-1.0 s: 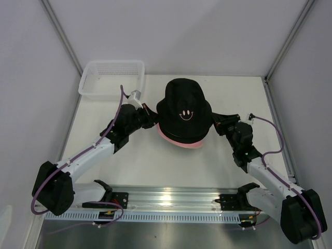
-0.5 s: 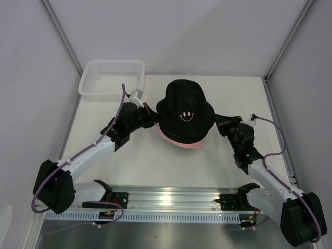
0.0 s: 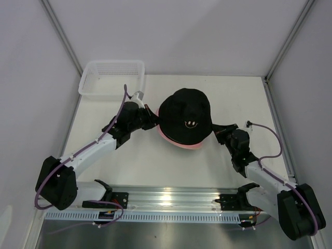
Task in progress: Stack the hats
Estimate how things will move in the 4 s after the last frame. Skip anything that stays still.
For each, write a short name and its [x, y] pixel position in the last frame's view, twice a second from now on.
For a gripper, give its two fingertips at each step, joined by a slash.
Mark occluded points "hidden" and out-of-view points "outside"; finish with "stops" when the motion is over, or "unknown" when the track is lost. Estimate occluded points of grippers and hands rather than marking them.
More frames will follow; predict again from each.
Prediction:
black smiley bucket hat: [185, 116] [181, 116] [173, 109] [172, 106] stops
pink bucket hat: [182, 123] [179, 121] [172, 115] [172, 113] stops
robot's left gripper: [161, 120]/[161, 120] [161, 127]/[161, 127] [151, 129]/[155, 129] [136, 107]/[141, 104] [144, 103]/[148, 100] [148, 106]/[148, 106] [151, 123]/[151, 123] [145, 130]/[145, 130] [115, 114]/[130, 107]
robot's right gripper: [213, 125]/[213, 125] [207, 117]/[207, 117] [193, 102]/[193, 102] [191, 96]/[191, 96] [189, 97]/[189, 97] [188, 96]/[188, 96] [189, 100]/[189, 100] [189, 99]/[198, 102] [217, 76]/[234, 81]

